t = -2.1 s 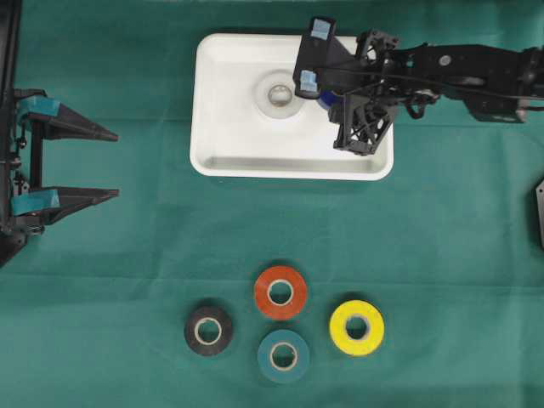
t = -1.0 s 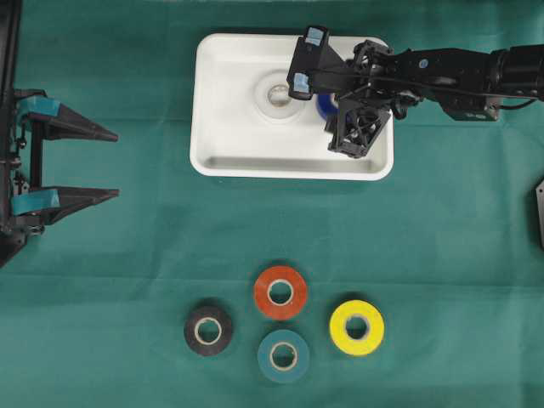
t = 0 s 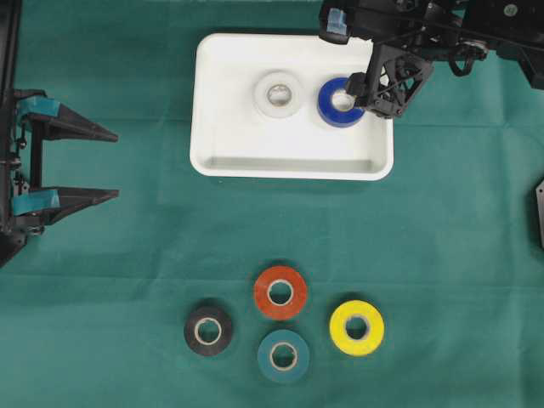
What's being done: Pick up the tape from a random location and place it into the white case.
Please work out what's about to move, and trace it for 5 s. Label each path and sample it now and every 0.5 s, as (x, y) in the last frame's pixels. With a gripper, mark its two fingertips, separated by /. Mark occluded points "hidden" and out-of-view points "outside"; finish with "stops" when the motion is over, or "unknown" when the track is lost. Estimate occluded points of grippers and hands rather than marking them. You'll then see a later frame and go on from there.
robot's left gripper: (116, 134)/(116, 199) (116, 134)/(116, 199) (116, 135)/(116, 200) (116, 136)/(116, 200) (116, 135)/(116, 200) (116, 137)/(115, 201) (116, 137)/(115, 202) (118, 178)/(105, 244) (112, 219)/(87, 284) (128, 229)/(103, 293) (202, 272)/(176, 337)
robot's right gripper: (340, 87)/(363, 33) (320, 144)/(334, 85) (329, 178)/(339, 116) (412, 176)/(418, 109) (459, 199)/(461, 138) (464, 213)/(464, 157) stops

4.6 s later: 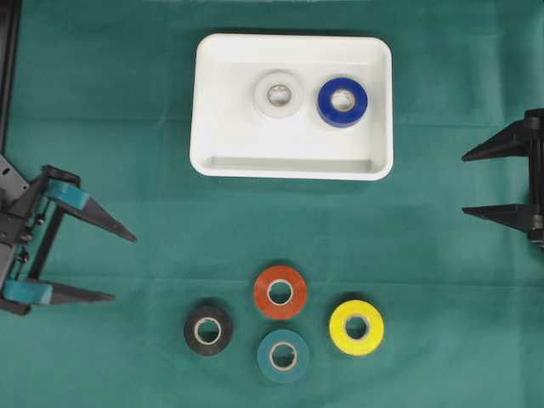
robot's left gripper: (134, 236)/(108, 301) (225, 280)/(198, 346) (311, 307)/(286, 376) (328, 306)/(304, 373) (320, 306)/(294, 368) (328, 315)/(293, 371) (332, 317)/(296, 373) (331, 316)/(296, 373) (335, 319)/(299, 373) (318, 318)/(284, 365) (319, 318)/(284, 360)

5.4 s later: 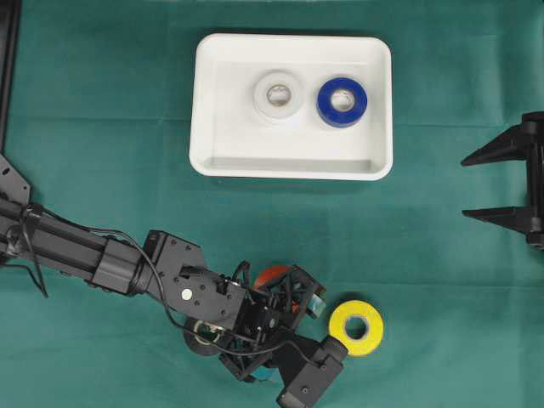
robot's left gripper: (320, 318)/(287, 358) (305, 335)/(298, 344) (304, 334)/(297, 344) (305, 336)/(298, 346) (302, 347)/(294, 358) (299, 346)/(290, 357) (297, 345)/(287, 357) (297, 345)/(288, 357) (297, 345)/(288, 357) (298, 341)/(289, 353) (312, 273)/(305, 286)

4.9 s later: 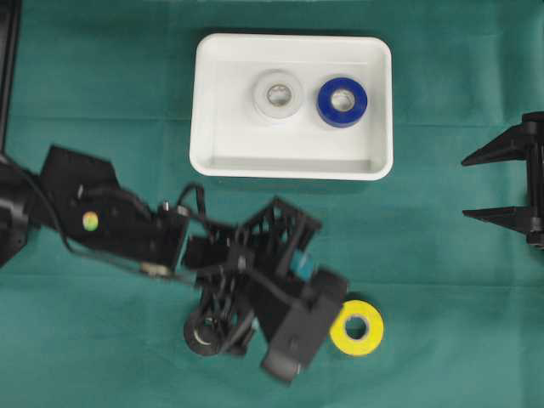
teal tape roll: hidden (301, 214) (297, 126) (274, 116) (250, 108) (231, 103) (233, 110) (235, 116) (237, 122) (233, 125) (230, 127)
robot's left gripper: (311, 293)/(303, 306) (314, 186)/(310, 200) (304, 93)/(303, 106) (287, 82)/(286, 96) (238, 75)/(238, 87) (232, 72)/(233, 84) (232, 72)/(233, 85) (232, 73)/(233, 86) (241, 96)/(242, 107) (232, 100)/(233, 110) (232, 104)/(234, 114)

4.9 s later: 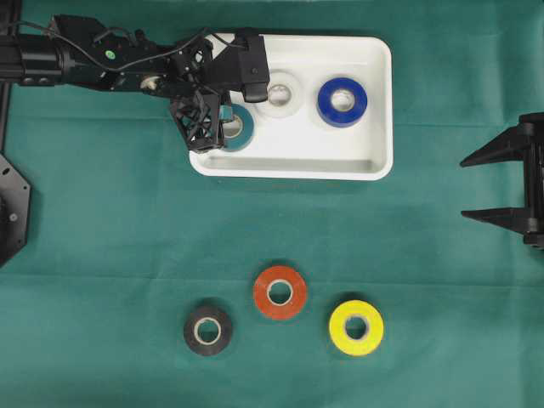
robot's left gripper: (233, 104)/(234, 114) (233, 101)/(236, 116) (233, 80)/(241, 128) (230, 54)/(240, 108) (240, 94)/(247, 148) (243, 137)/(245, 194) (206, 136)/(208, 195) (159, 137)/(159, 199) (135, 145)/(132, 208) (131, 150)/(127, 212) (128, 149)/(125, 212)
robot's right gripper: (464, 216)/(464, 163) (464, 216)/(464, 163) (464, 216)/(464, 163) (463, 216)/(463, 163) (463, 216)/(463, 163) (463, 216)/(463, 163) (459, 209)/(459, 154) (452, 203)/(449, 144) (451, 203)/(448, 144) (451, 206)/(449, 148) (454, 208)/(452, 150)

